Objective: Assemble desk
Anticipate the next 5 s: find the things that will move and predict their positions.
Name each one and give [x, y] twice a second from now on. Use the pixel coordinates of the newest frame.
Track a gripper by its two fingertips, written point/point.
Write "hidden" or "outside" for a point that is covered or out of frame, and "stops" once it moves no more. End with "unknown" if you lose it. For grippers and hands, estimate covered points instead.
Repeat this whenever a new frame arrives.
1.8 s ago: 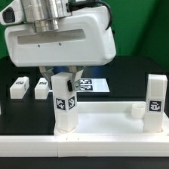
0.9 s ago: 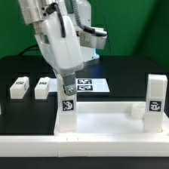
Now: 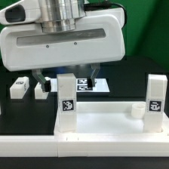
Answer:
white square desk leg: [155, 104] [155, 104] [155, 104] [155, 104] [155, 104] [155, 104] [155, 104] [155, 104] [155, 102] [154, 100] [155, 103]
gripper: [50, 91]/[86, 89] [55, 92]/[78, 90] [59, 91]/[73, 92] [69, 89]/[72, 94] [67, 87]/[74, 94] [55, 89]/[81, 92] [45, 93]/[82, 90] [55, 92]/[72, 91] [56, 91]/[68, 93] [59, 89]/[63, 93] [68, 89]/[64, 94]

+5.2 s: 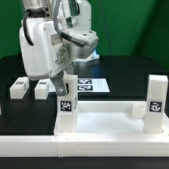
white square desk leg: [68, 104] [67, 104] [67, 104] [67, 104] [66, 103] [67, 102] [70, 99] [69, 99] [65, 102] stops
gripper: [68, 89]/[64, 94] [64, 85]/[75, 94] [54, 88]/[81, 93] [58, 92]/[79, 94] [56, 91]/[71, 94] [58, 87]/[74, 89] [64, 70]/[97, 72] [64, 70]/[97, 73] [71, 66]/[99, 69] [81, 72]/[107, 75] [90, 72]/[106, 76]

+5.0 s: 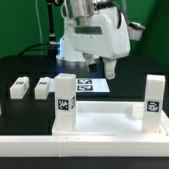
white square desk leg: [65, 102] [65, 102] [65, 102] [65, 102] [65, 102] [66, 102] [66, 102] [67, 101] [65, 103] [65, 103] [82, 102]
white square desk leg: [153, 104] [153, 104] [153, 104] [153, 104] [153, 104] [153, 104] [153, 103] [152, 100] [147, 98] [144, 95] [142, 88]
white tray-shaped desk top: [110, 122] [110, 122] [110, 122] [110, 122] [110, 122] [110, 122] [110, 121] [108, 119] [103, 119] [99, 118] [99, 116]
gripper: [90, 72]/[106, 76] [100, 76]/[114, 81] [97, 87]/[103, 96] [98, 98]/[103, 109] [101, 102]/[108, 113] [108, 102]/[112, 115] [110, 106]/[111, 111] [110, 107]/[110, 108] [109, 107]/[110, 108] [91, 106]/[92, 107] [87, 105]/[88, 105]

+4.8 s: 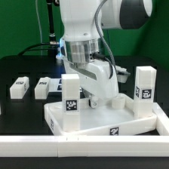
white square desk leg: [71, 103] [98, 102] [123, 97] [132, 91] [131, 87] [128, 84] [124, 82] [122, 81] [135, 83] [139, 84] [140, 84]
white square desk leg: [145, 92] [137, 82] [129, 74] [116, 71] [99, 72] [82, 74] [65, 76] [58, 77] [66, 80] [69, 81] [70, 83]
white tray-shaped desk top: [100, 117] [97, 115] [102, 112] [105, 110] [100, 110] [93, 111] [86, 112] [84, 112] [99, 116] [102, 118] [110, 120]
gripper: [91, 105]/[92, 106] [78, 104]/[80, 105] [75, 105]/[77, 105] [68, 107]/[71, 106] [70, 112]/[72, 112] [66, 113]/[67, 112] [68, 122]/[69, 121] [67, 123]/[68, 121] [92, 130]/[92, 129] [92, 130]/[92, 128] [104, 131]/[104, 130]

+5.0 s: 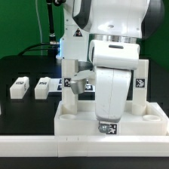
gripper: [104, 131]/[104, 130] [103, 133]/[102, 128] [102, 137]/[102, 125] [102, 137]/[101, 125] [93, 95]/[95, 88] [67, 74]/[84, 71] [45, 64]/[71, 62] [9, 55]/[43, 55] [9, 57]/[42, 57] [20, 65]/[48, 66] [26, 71]/[52, 71]

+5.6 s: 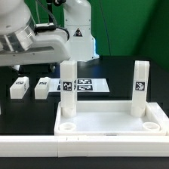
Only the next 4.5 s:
gripper: [23, 73]/[48, 71] [30, 79]/[54, 77] [30, 80]/[53, 78] [28, 83]/[52, 82] [29, 83]/[52, 82] [28, 84]/[52, 82] [28, 84]/[52, 82] [26, 85]/[48, 84] [26, 86]/[49, 86] [28, 88]/[51, 87]

